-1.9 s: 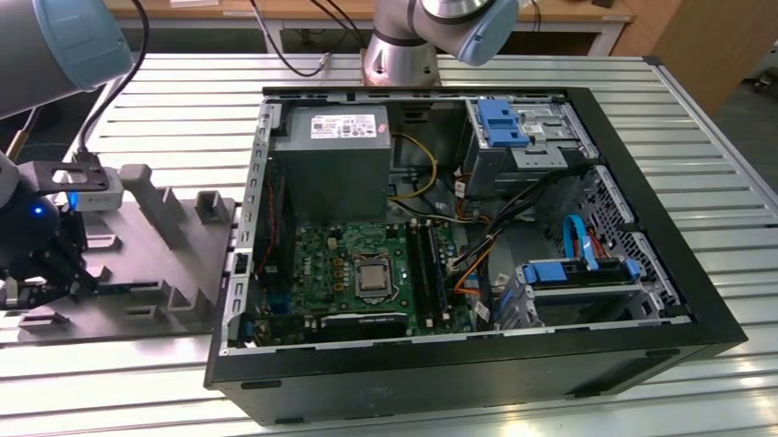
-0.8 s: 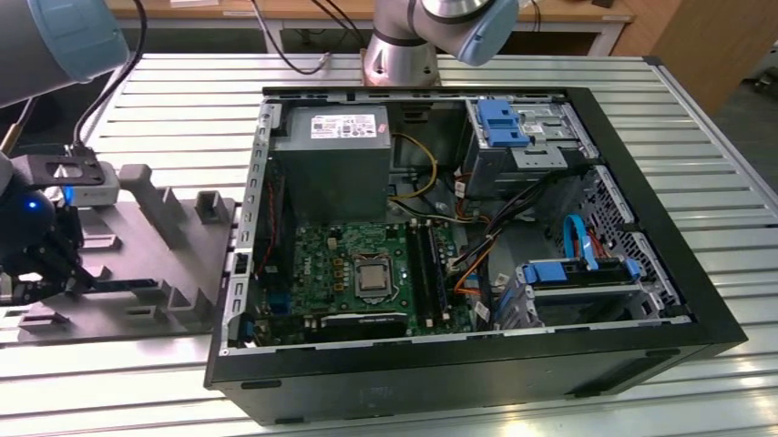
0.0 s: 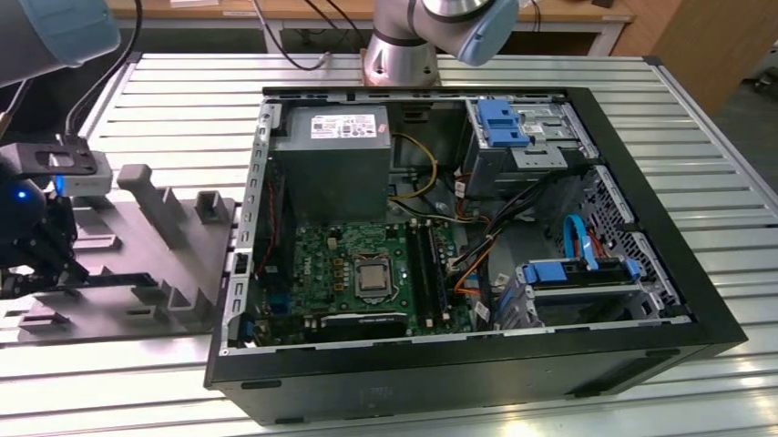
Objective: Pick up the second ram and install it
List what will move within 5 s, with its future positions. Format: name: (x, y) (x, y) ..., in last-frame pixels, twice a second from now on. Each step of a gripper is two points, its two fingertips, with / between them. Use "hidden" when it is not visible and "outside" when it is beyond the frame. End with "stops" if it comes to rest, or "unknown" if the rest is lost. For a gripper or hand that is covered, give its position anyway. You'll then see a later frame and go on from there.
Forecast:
RAM stick: (89, 283) (84, 277) (77, 267) (71, 260) (66, 254) (60, 247) (55, 242) (47, 234) (40, 225) (32, 216) (25, 209)
gripper: (81, 280)/(81, 281) (76, 275)/(76, 276) (66, 265)/(65, 266) (59, 259)/(58, 260) (53, 252)/(52, 254) (47, 246)/(46, 248) (41, 240)/(40, 242) (33, 233)/(32, 234) (24, 224)/(23, 225) (15, 215)/(14, 216) (6, 206)/(5, 207)

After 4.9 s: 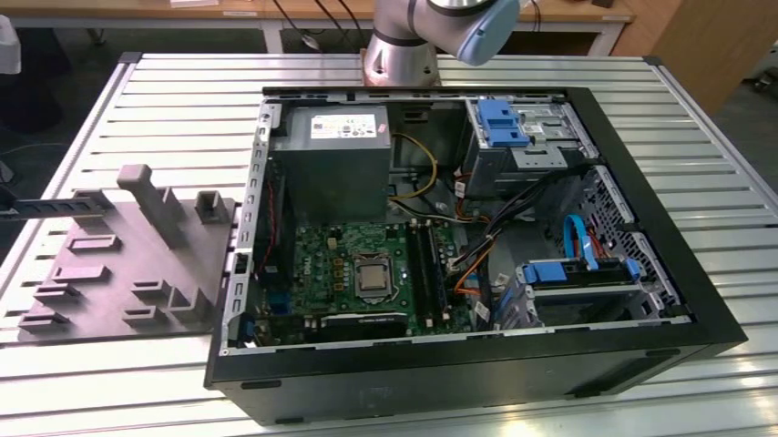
RAM stick: (26, 209) (24, 208) (23, 207) (22, 207) (18, 201) (13, 196) (9, 192) (5, 187) (2, 180) (1, 175) (0, 171)
gripper: (7, 207)/(6, 208) (5, 205)/(4, 206) (5, 204)/(4, 206) (5, 204)/(4, 206) outside outside outside outside outside outside outside

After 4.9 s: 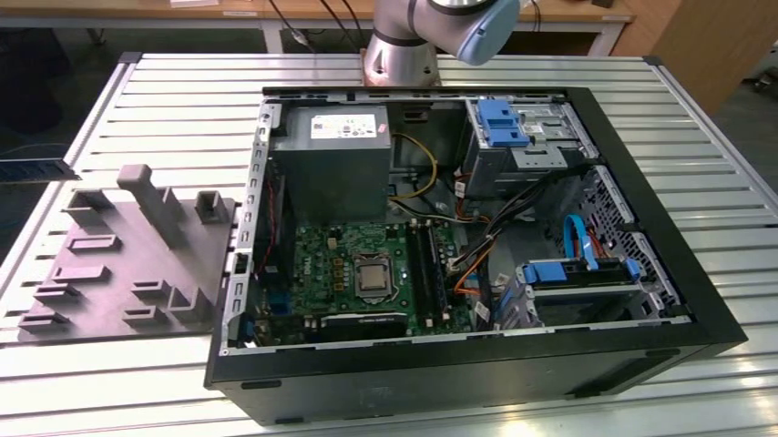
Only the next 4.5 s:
RAM stick: (0, 171) (0, 171) (1, 171) (3, 171) (11, 171) (26, 171) (49, 170) (67, 170) (89, 170) (111, 169)
gripper: outside outside outside outside outside (3, 168)/(2, 169) (25, 167)/(24, 169) (49, 167)/(48, 168) (73, 166)/(72, 167) (96, 165)/(96, 167)

